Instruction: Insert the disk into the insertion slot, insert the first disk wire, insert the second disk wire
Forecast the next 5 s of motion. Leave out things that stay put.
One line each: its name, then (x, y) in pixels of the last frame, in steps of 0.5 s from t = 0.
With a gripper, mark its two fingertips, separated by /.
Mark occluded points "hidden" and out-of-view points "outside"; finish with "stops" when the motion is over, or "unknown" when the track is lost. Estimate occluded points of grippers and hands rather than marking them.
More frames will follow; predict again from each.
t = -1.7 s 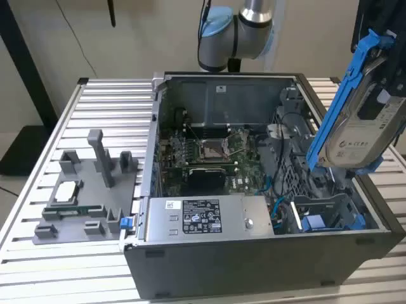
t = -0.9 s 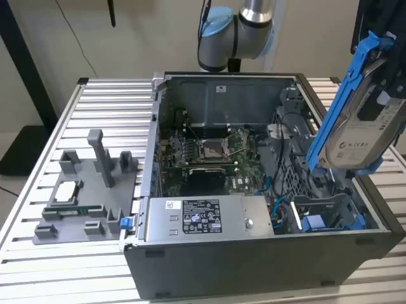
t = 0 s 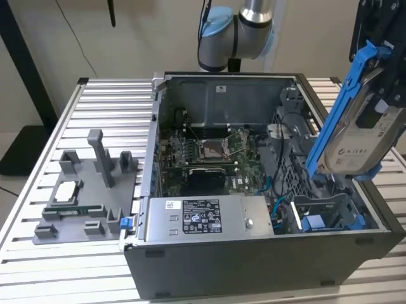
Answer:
hard disk in blue caddy: (366, 117) (365, 122) (364, 127) (364, 129) (364, 130) (364, 132) (364, 133) (363, 136) (362, 140) (361, 144) (360, 148)
black two-finger gripper: (364, 126)/(360, 117) (364, 131)/(359, 122) (363, 136)/(358, 127) (363, 138)/(358, 129) (363, 139)/(358, 130) (363, 141)/(358, 132) (363, 142)/(358, 134) (362, 145)/(358, 136) (360, 149)/(356, 140) (359, 152)/(355, 143) (358, 155)/(353, 147)

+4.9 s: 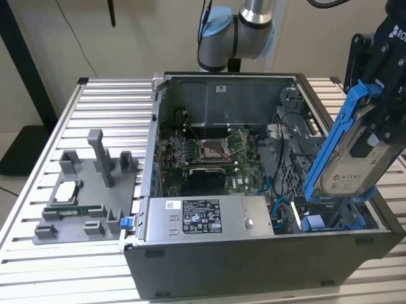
hard disk in blue caddy: (360, 148) (359, 149) (358, 151) (357, 152) (355, 156) (354, 158) (353, 160) (352, 161) (350, 163) (349, 164) (348, 166)
black two-finger gripper: (358, 155)/(353, 146) (357, 157)/(353, 148) (357, 158)/(352, 149) (356, 160)/(351, 151) (354, 164)/(350, 155) (353, 167)/(348, 158) (352, 168)/(348, 160) (350, 170)/(346, 162) (349, 172)/(344, 163) (347, 174)/(343, 165) (346, 175)/(341, 166)

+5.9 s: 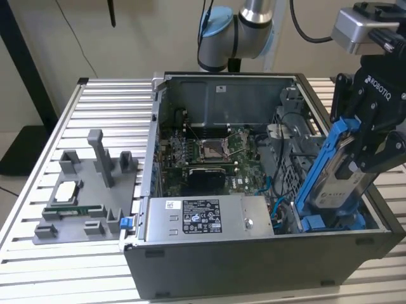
hard disk in blue caddy: (345, 169) (342, 172) (339, 175) (335, 182) (330, 194) (320, 214) (317, 222) stops
black two-finger gripper: (343, 177)/(339, 168) (339, 180)/(335, 172) (335, 184)/(331, 175) (334, 187)/(328, 174) (334, 188)/(326, 170) (336, 187)/(324, 165) (335, 184)/(322, 162) (335, 177)/(322, 155) (336, 170)/(323, 149) (332, 172)/(321, 151) (330, 171)/(320, 152)

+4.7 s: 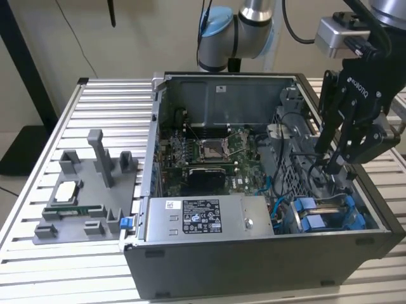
black two-finger gripper: (331, 172)/(320, 151) (329, 169)/(320, 153) (327, 167)/(320, 155) (324, 164)/(320, 157) (323, 162)/(320, 158) (323, 163)/(320, 158) (323, 165)/(321, 160) (324, 167)/(321, 162) (325, 169)/(323, 165) stops

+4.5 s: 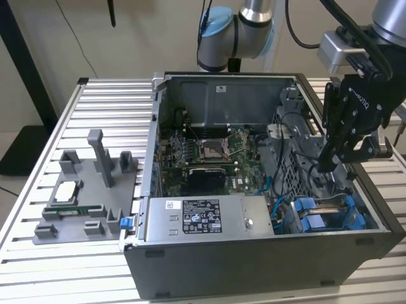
black disk cable with connector: (311, 158) (312, 159) (313, 159) (314, 160) (316, 162) (318, 163) (320, 164) stops
black two-finger gripper: (326, 171)/(324, 167) (327, 171)/(324, 167) (328, 173)/(325, 169) (329, 176)/(327, 172) (331, 181)/(329, 176) (333, 185)/(330, 181) (335, 188)/(332, 184) (336, 190)/(333, 186) (336, 192)/(334, 188) (336, 194)/(334, 189) (337, 195)/(334, 191)

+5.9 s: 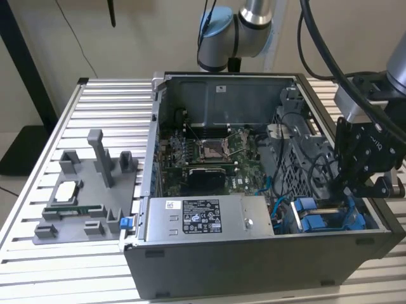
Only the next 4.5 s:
black two-finger gripper: (337, 198)/(334, 194) (339, 197)/(336, 190) (342, 195)/(337, 186) (344, 193)/(339, 182) (347, 192)/(341, 178) (351, 189)/(344, 177) (357, 186)/(347, 177) (362, 182)/(351, 178) (367, 182)/(358, 173) (370, 182)/(362, 170)

